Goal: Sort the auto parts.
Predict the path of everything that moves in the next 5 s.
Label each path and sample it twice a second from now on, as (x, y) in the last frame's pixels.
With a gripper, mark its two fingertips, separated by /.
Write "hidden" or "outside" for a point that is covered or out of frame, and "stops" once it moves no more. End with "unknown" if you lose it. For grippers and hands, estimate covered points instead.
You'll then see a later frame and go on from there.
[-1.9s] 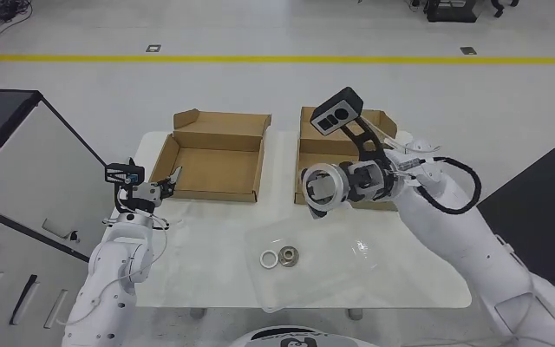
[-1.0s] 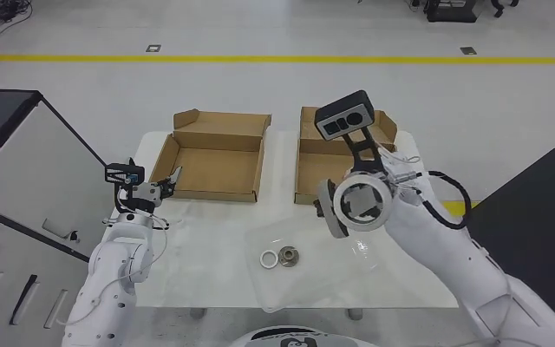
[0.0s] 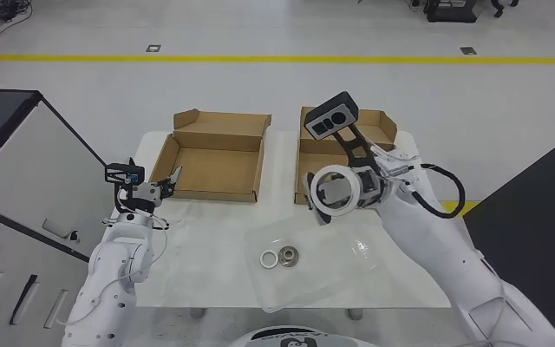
white plastic ring: (336, 190) (358, 184) (358, 184) (318, 144) (277, 103) (257, 112) (237, 122) (217, 131) (216, 138) stops
robot's right gripper: (311, 202)/(310, 203) (332, 198)/(330, 199) (332, 198)/(330, 199) (332, 198)/(330, 199) (261, 119)/(261, 119) (217, 92)/(218, 93) (218, 112)/(218, 112) (224, 133)/(224, 133) (221, 141)/(222, 141) stops

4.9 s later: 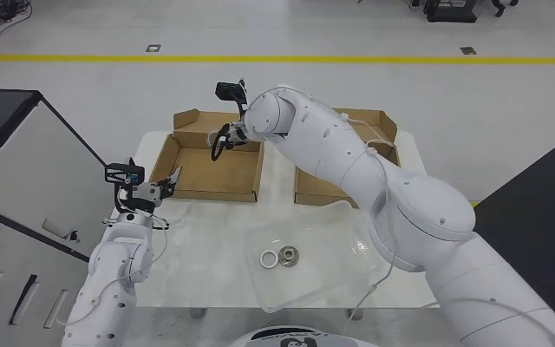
white plastic ring: (216, 139) (216, 139) (219, 139) (232, 153) (242, 166) (245, 172) (245, 174) (244, 174) (242, 181) (244, 183) (247, 182)
robot's right gripper: (221, 141)/(222, 141) (221, 141)/(222, 141) (222, 141)/(222, 141) (239, 155)/(240, 155) (248, 168)/(249, 168) (250, 170)/(251, 170) (251, 174)/(251, 174) (250, 175)/(251, 174) (248, 182)/(249, 181) (248, 183)/(249, 183) (241, 185)/(257, 182)

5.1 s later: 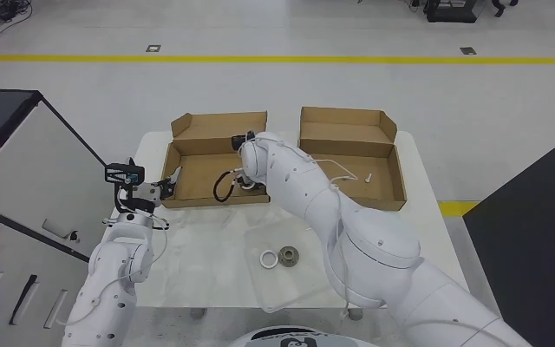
robot's right gripper: (239, 185)/(258, 181) (216, 173)/(257, 169) (208, 147)/(248, 150) (215, 139)/(247, 143) (221, 137)/(247, 140) (226, 146)/(249, 147) (253, 151)/(269, 154) (297, 150)/(297, 153) (311, 152)/(306, 156) (325, 147)/(313, 154) (350, 147)/(327, 157)

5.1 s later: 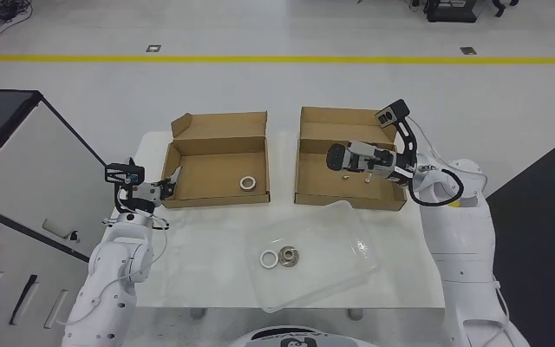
robot's left gripper: (128, 162)/(184, 169) (128, 157)/(185, 167) (167, 151)/(220, 192) (230, 151)/(266, 206) (261, 173)/(284, 233) (277, 201)/(295, 262) (284, 212)/(302, 274) (292, 215)/(309, 278) (292, 215)/(309, 278) (305, 222)/(320, 285) (307, 224)/(324, 282)

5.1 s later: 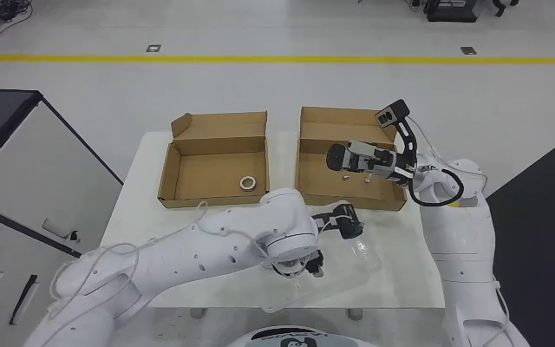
robot's left gripper: (303, 223)/(320, 281) (291, 230)/(303, 278) (287, 241)/(293, 267) (286, 242)/(290, 268) (287, 245)/(291, 268) (286, 246)/(290, 269) (286, 245)/(291, 268) (288, 251)/(289, 257) (294, 250)/(296, 257) (281, 241)/(282, 248) (277, 225)/(279, 232)

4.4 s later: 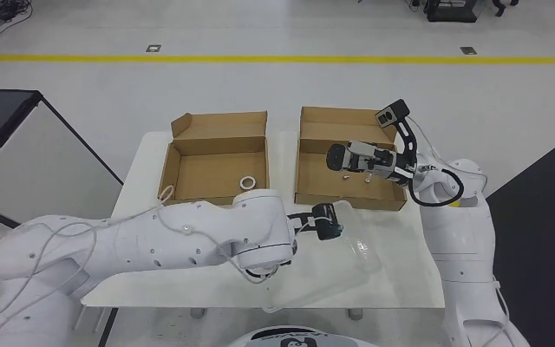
metal flange: hidden hidden (265, 219) (257, 223) (259, 211) (238, 205) (217, 199) (184, 190) (151, 180) (174, 180) (147, 172)
robot's left gripper: (285, 242)/(286, 249) (279, 230)/(281, 237) (264, 215)/(266, 222) (257, 217)/(256, 225) (259, 204)/(258, 212) (259, 203)/(257, 211) (243, 196)/(238, 205) (168, 173)/(157, 182) (155, 171)/(144, 181) (182, 176)/(176, 183) (159, 164)/(151, 171)

